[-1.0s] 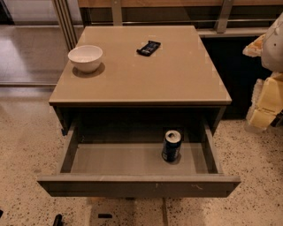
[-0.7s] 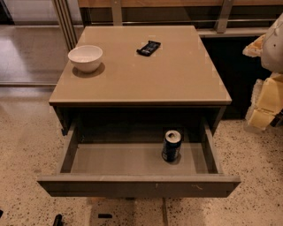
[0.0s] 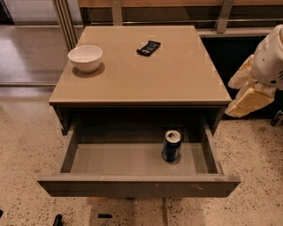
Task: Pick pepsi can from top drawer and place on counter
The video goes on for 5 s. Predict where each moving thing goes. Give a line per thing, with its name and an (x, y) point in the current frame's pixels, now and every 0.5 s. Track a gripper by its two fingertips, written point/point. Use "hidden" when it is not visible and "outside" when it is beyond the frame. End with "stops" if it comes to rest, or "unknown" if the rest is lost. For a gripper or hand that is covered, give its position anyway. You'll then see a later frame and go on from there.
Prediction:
robot gripper with yellow fingers: (226, 113)/(229, 85) (207, 118)/(214, 105) (199, 124)/(207, 111) (198, 126)/(206, 113) (193, 133)/(200, 121) (187, 146)/(196, 127) (183, 166)/(197, 121) (177, 161)/(191, 125) (172, 158)/(187, 126) (167, 155)/(182, 126) (166, 153)/(179, 129)

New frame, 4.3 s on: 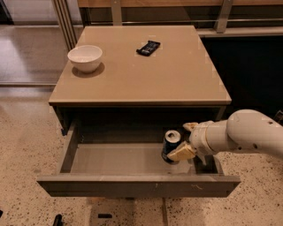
blue pepsi can: (172, 146) (171, 147) (171, 147) (170, 142) (172, 121) (171, 119) (173, 100) (172, 94) (172, 83) (170, 76) (168, 74)
robot gripper with yellow fingers: (168, 156)/(183, 125) (167, 154)/(180, 128) (166, 152)/(177, 130) (165, 146)/(175, 126) (165, 124)/(176, 105) (164, 121)/(175, 102) (166, 100)/(176, 81) (165, 94)/(175, 76) (164, 82)/(175, 65) (162, 74)/(173, 59) (160, 72)/(171, 57)

